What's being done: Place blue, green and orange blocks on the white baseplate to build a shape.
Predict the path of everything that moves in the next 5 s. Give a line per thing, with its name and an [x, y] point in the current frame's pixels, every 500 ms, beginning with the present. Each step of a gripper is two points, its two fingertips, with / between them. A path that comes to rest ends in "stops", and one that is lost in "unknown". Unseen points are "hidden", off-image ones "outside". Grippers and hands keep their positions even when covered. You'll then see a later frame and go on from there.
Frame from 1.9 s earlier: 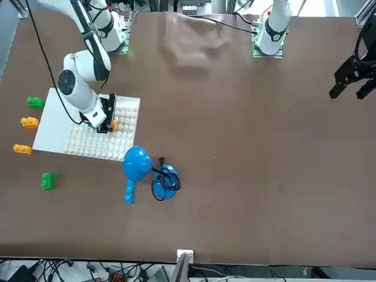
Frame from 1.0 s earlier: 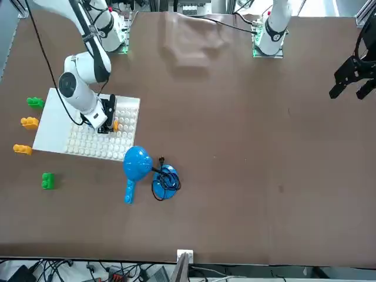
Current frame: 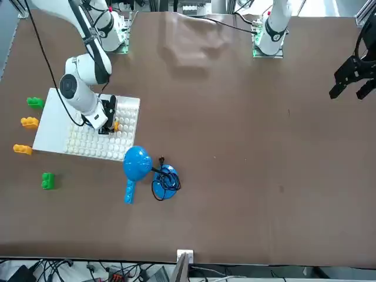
left gripper: [114, 132]/[114, 122] [113, 134]/[114, 119] [113, 136]/[115, 117] [112, 137]/[115, 116] [109, 137]/[113, 116] [101, 141]/[109, 122] [87, 159]/[100, 142] [78, 174]/[95, 163] [81, 177]/[98, 179] [96, 190]/[109, 196] [107, 193]/[119, 195]

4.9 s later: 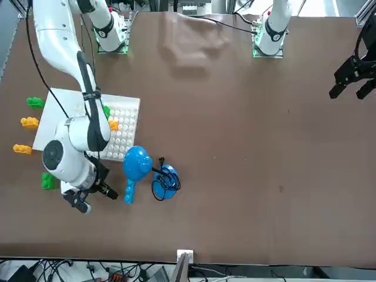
left gripper: [105, 194]/[117, 197] [114, 189]/[124, 191] [122, 186]/[132, 186] [124, 186]/[134, 187] [125, 187]/[135, 188] [125, 187]/[135, 189] [123, 187]/[134, 189] stops

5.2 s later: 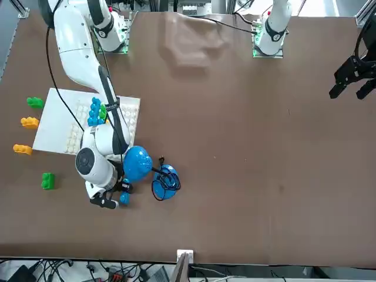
long blue block: [125, 192] [118, 190] [111, 188] [104, 186] [91, 162] [88, 141] [91, 137] [94, 138] [97, 138] stops
left gripper: [121, 187]/[132, 190] [114, 185]/[124, 187] [106, 183]/[117, 184] [99, 181]/[110, 182] [86, 156]/[96, 157] [83, 137]/[93, 138] [86, 134]/[97, 136] [90, 134]/[100, 136] [92, 134]/[102, 136] stops

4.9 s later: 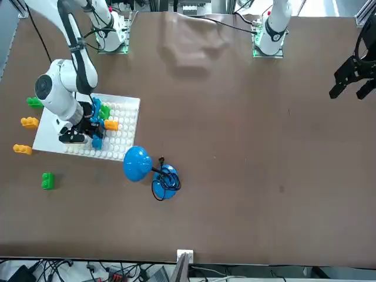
left gripper: [93, 133]/[103, 135] [93, 134]/[103, 136] [93, 134]/[104, 136] [94, 134]/[104, 136] [95, 135]/[105, 137] [95, 135]/[106, 137] [94, 138]/[106, 140] [88, 139]/[104, 141] [78, 134]/[95, 134] [45, 120]/[63, 120] [24, 110]/[45, 112]

